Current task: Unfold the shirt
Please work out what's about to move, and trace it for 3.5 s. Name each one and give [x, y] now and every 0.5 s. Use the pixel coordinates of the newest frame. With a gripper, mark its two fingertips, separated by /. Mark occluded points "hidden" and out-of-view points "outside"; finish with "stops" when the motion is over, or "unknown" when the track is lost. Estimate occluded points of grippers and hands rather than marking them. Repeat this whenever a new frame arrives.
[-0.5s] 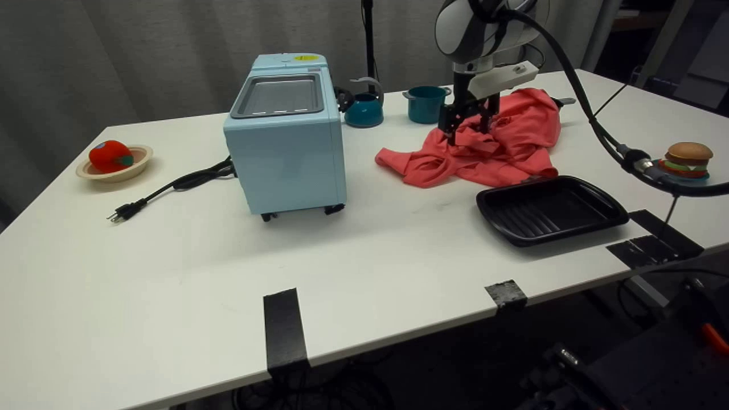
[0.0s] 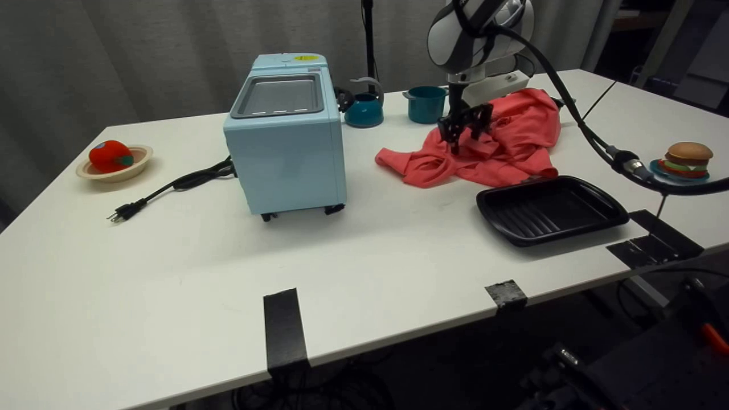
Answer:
red long-sleeved shirt: [484, 141] [485, 141] [485, 140] [507, 144] [543, 156] [549, 165] stops
gripper: [474, 146]/[455, 154] [463, 144]/[461, 145] [489, 138]/[487, 139] [574, 151]/[571, 152] [695, 162]/[685, 163] outside/[720, 129] outside/[694, 47] outside

